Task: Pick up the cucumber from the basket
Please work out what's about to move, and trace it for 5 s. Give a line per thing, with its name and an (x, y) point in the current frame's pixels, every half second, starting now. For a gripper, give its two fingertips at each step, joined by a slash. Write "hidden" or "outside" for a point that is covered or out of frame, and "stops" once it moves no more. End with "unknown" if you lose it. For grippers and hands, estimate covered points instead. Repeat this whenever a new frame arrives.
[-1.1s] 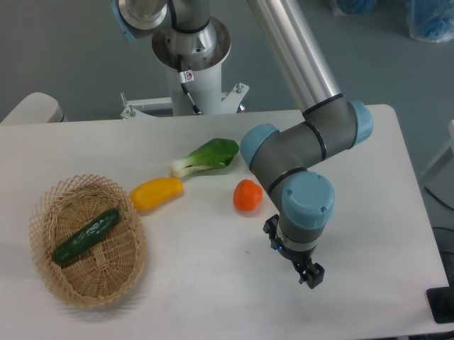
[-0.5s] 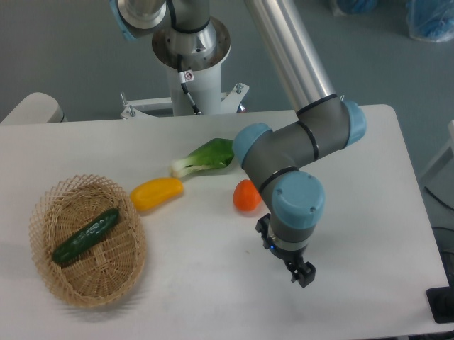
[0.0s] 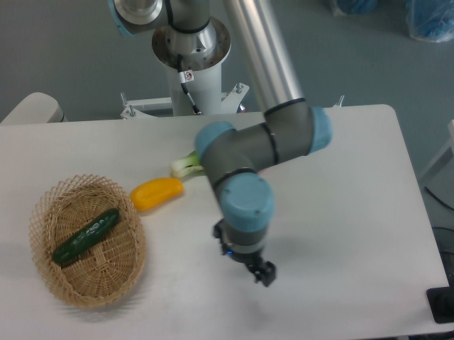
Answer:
dark green cucumber: (86, 237) (86, 237) (86, 237) (86, 237) (85, 236) (86, 235) (121, 243) (156, 252) (209, 265) (255, 278) (270, 283)
gripper: (260, 278)/(231, 249) (192, 269)/(159, 246) (130, 248)/(101, 224) (107, 239)/(81, 215) (100, 243)/(74, 220) (86, 236)/(85, 235) (96, 241)/(94, 240) (144, 251)/(142, 250) (219, 264)/(218, 263) (265, 277)/(264, 276) (285, 282)/(284, 281)

